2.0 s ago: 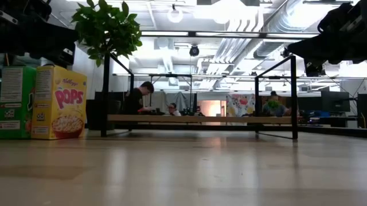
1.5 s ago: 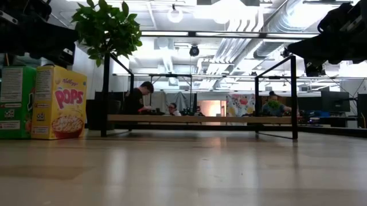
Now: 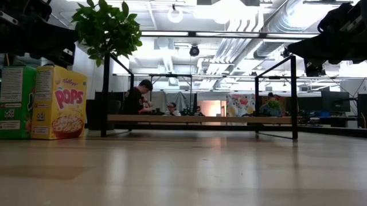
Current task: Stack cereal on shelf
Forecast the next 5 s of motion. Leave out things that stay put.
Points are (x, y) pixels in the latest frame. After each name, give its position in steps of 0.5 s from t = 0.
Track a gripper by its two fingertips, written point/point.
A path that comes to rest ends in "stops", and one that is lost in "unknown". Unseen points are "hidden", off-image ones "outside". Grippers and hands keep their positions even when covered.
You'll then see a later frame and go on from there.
robot's left gripper: (79, 36)/(79, 36) (79, 36)/(79, 36) (79, 36)/(79, 36) outside (105, 8)/outside (51, 36)/(59, 21) (28, 54)/(37, 52) (28, 57)/(38, 56) (39, 57)/(51, 56) (35, 58)/(49, 56) (29, 69)/(45, 71)

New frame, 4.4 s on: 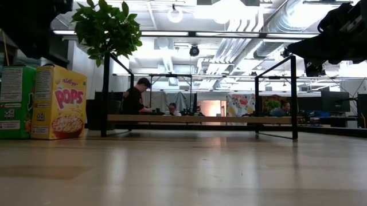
green Apple Jacks cereal box: (18, 102) (18, 102) (17, 102) (18, 102) (19, 102) (21, 102) (21, 102) (29, 90) (40, 76) (81, 45) (141, 1)
robot's left gripper: (34, 57)/(47, 56) (29, 68)/(44, 70) (33, 70)/(49, 70) (39, 69)/(56, 67) (31, 81)/(48, 81) (37, 82)/(54, 80) (40, 81)/(51, 80) (40, 80)/(47, 79) (44, 71)/(50, 69) (77, 11)/(81, 4) outside

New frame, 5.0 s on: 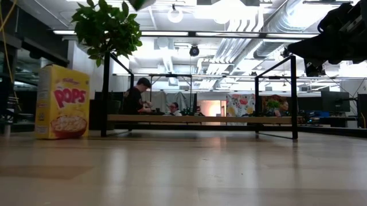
green Apple Jacks cereal box: (141, 1) (142, 28) (144, 55) (145, 82) (141, 86) (137, 93) (137, 93) stops
robot's left gripper: outside (154, 6)/(159, 2) (155, 55)/(160, 55) (144, 67)/(151, 68) (136, 76)/(143, 77) (140, 80)/(146, 81) (139, 80)/(146, 81) (136, 81)/(148, 83) (135, 68)/(147, 69) (151, 54)/(159, 51) (148, 57)/(148, 57)

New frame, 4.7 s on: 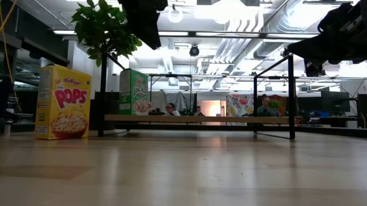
robot's left gripper: (156, 50)/(159, 48) (135, 54)/(135, 54) (134, 78)/(134, 78) (128, 84)/(128, 84) (128, 88)/(128, 88) (145, 68)/(145, 68) (118, 15)/(118, 15) (91, 66)/(91, 66) (102, 76)/(102, 76) (109, 85)/(109, 85) (113, 87)/(113, 87)

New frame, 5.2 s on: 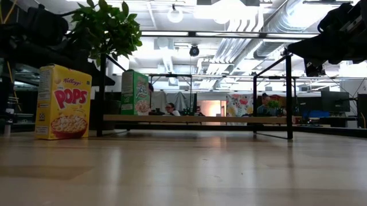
robot's left gripper: (115, 85)/(115, 85) (119, 88)/(119, 88) (123, 89)/(123, 89) (124, 88)/(124, 88) (117, 93)/(117, 93) (106, 84)/(106, 84) (127, 37)/(127, 37) outside outside outside outside
robot's right gripper: (288, 49)/(288, 49) (288, 49)/(288, 49) (288, 49)/(288, 49) (288, 49)/(288, 49) (288, 49)/(288, 49) (288, 49)/(288, 49) (288, 49)/(288, 49) (288, 49)/(288, 49) (284, 34)/(284, 34) (270, 3)/(265, 17) (318, 17)/(326, 38)

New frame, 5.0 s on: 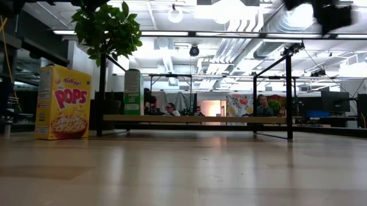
green Apple Jacks cereal box: hidden hidden hidden hidden hidden hidden hidden hidden (180, 68) (164, 78) (161, 85)
robot's right gripper: (318, 17)/(326, 38) outside outside outside outside outside outside/(366, 1) outside/(206, 3) (177, 51)/(185, 55) (165, 61)/(173, 65) (162, 68)/(170, 72)

